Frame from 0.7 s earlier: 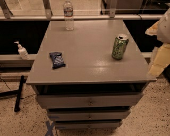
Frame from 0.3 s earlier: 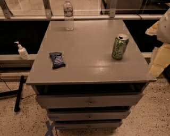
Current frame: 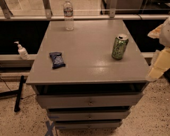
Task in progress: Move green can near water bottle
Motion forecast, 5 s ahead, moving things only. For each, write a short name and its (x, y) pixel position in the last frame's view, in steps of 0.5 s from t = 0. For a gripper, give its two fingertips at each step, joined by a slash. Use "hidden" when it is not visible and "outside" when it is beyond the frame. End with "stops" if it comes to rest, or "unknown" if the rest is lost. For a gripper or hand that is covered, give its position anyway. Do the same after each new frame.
green soda can: (120, 47) (120, 47) (120, 47) (120, 47) (120, 47) (120, 47) (120, 45) (119, 41) (120, 35) (120, 36) (117, 33)
robot gripper with yellow fingers: (149, 79)/(148, 35) (142, 79)/(149, 40) (135, 75)/(148, 41) (129, 69)/(146, 42) (123, 62)/(142, 42) (117, 58)/(135, 41) (114, 52)/(126, 40) (113, 45)/(120, 38) (114, 40)/(121, 32) (113, 40)/(120, 32) (111, 37)/(118, 30)

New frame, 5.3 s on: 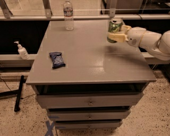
green soda can: (114, 30) (107, 27) (99, 24) (91, 22) (86, 22) (82, 23) (79, 23) (78, 23) (78, 23) (79, 23) (80, 23)
robot gripper with yellow fingers: (108, 35)/(115, 27) (101, 32)/(107, 24) (93, 29)/(99, 21) (87, 27)/(91, 18) (81, 26)/(86, 18) (78, 27)/(82, 19) (75, 27)/(79, 19) (74, 26)/(79, 19) (74, 27)/(78, 19) (74, 27)/(81, 19) (74, 30)/(86, 18)

